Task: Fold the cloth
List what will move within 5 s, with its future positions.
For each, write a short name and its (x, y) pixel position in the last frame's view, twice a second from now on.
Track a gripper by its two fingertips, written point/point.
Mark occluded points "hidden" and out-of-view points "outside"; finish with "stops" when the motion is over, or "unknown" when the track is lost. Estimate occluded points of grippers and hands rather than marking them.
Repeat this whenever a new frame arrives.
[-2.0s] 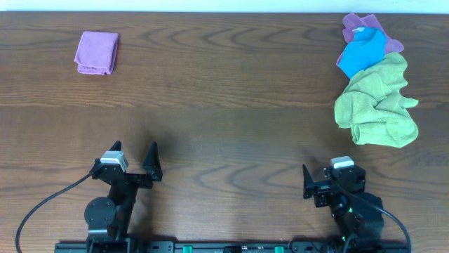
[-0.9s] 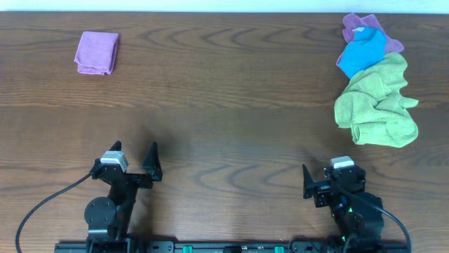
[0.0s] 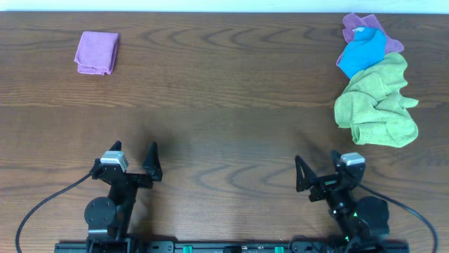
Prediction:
green cloth: (375, 121) (375, 121) (375, 121) (375, 121) (375, 121) (375, 121) (337, 124) (273, 129) (227, 129) (220, 120) (217, 144)
robot's right gripper: (298, 157)/(330, 151) (319, 129)/(344, 140) (347, 99)/(372, 118) (364, 108)/(386, 127) (364, 121)/(368, 124) (357, 123)/(374, 136) (349, 122)/(349, 122) (269, 92)/(269, 92) (243, 110)/(243, 110) (186, 129)/(186, 129) (245, 92)/(278, 94)

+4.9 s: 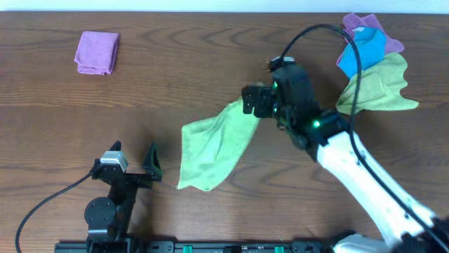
robot's left gripper: (121, 143)/(154, 143) (121, 143)/(154, 143) (121, 143)/(154, 143) (121, 143)/(154, 143) (121, 143)/(154, 143) (121, 143)/(154, 143) (121, 143)/(154, 143) (121, 143)/(154, 143) (160, 149)/(181, 159) (175, 159)/(189, 167) (183, 131)/(208, 133)
robot's right gripper: (243, 91)/(275, 92) (228, 127)/(248, 120) (209, 153)/(225, 145) (211, 148)/(212, 148) (251, 150)/(251, 150) (247, 154)/(278, 147) (234, 127)/(234, 127) (249, 145)/(249, 145) (282, 193)/(303, 182) (271, 211)/(302, 189) (271, 203)/(299, 183)

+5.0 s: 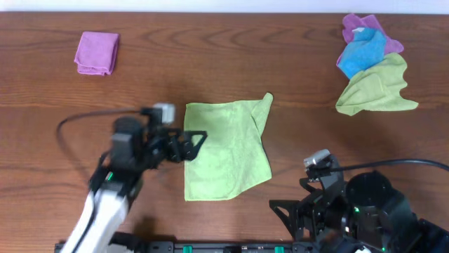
green cloth: (225, 147) (225, 147) (225, 147) (225, 147) (209, 136) (204, 132) (203, 132) (205, 132) (207, 133) (210, 134) (212, 135)
robot's left gripper: (183, 131)/(208, 133) (195, 103)/(200, 103) (195, 109)/(195, 109) (194, 108)/(195, 108) (173, 98)/(174, 98) (166, 97)/(166, 97) stops
robot's right gripper: (271, 203)/(299, 183) (276, 204)/(304, 186) (277, 202)/(306, 185) (277, 202)/(307, 184) (281, 197)/(312, 181) (245, 159)/(260, 153) (229, 157)/(245, 150) (242, 155)/(242, 155) (258, 173)/(258, 173) (262, 185)/(262, 185) (258, 166)/(272, 167)

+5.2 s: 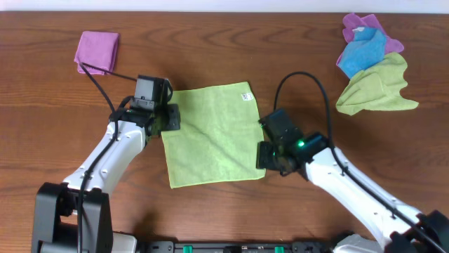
green cloth: (212, 135) (213, 135) (213, 135) (213, 137) (213, 140) (212, 141) (211, 140) (210, 139) (213, 135) (230, 124) (233, 122)
robot's left gripper: (172, 119)/(172, 119) (187, 150)/(188, 150) (194, 152)/(195, 152) (185, 148)/(187, 148) (185, 147)/(187, 147) (179, 144)/(180, 144) (179, 143)/(180, 143) (188, 122)/(189, 122) (182, 122)/(183, 122) (177, 126)/(178, 126) (177, 133)/(178, 133)
robot's right gripper: (257, 156)/(277, 158) (251, 148)/(272, 150) (243, 148)/(260, 150) (245, 167)/(260, 171) (253, 168)/(266, 168) (252, 186)/(267, 182) (262, 181)/(277, 176) (252, 136)/(252, 136) (246, 122)/(246, 122) (267, 99)/(267, 99) (251, 98)/(268, 96)

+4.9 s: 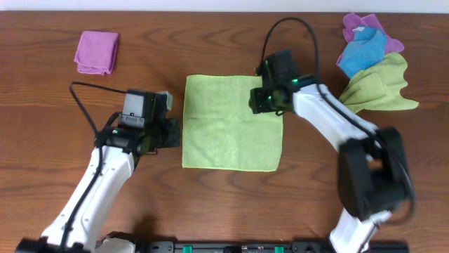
robot's left gripper: (177, 131)/(178, 131) (184, 163)/(185, 163) (175, 163)/(193, 163) (181, 162)/(199, 162) (190, 166)/(193, 166) (192, 165)/(193, 165) (194, 137)/(195, 137) stops
robot's right gripper: (250, 102)/(265, 100) (282, 132)/(307, 125) (285, 161)/(308, 154) (284, 161)/(308, 154) (284, 159)/(308, 152) (283, 165)/(309, 162) (257, 185)/(274, 186) (245, 192)/(262, 190) (239, 181)/(259, 181) (241, 168)/(261, 171) (258, 151)/(278, 160)

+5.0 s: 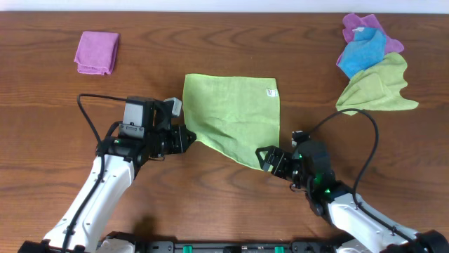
robot's left gripper: (194, 137)/(195, 137) (194, 137)/(195, 137) (194, 137)/(195, 137) (194, 137)/(195, 137) (194, 137)/(195, 137) (194, 136)/(195, 136) (194, 136)/(195, 136) (188, 135)/(189, 135) (184, 135)/(185, 135) (184, 135)/(185, 135) (182, 149)/(183, 149)
robot's right gripper: (258, 151)/(278, 160) (258, 148)/(280, 158) (254, 144)/(274, 152) (247, 160)/(263, 167) (250, 168)/(262, 175) (263, 173)/(266, 175) (261, 170)/(266, 175) (261, 170)/(266, 174) (260, 170)/(265, 174) (262, 171)/(262, 171) (274, 151)/(274, 151)

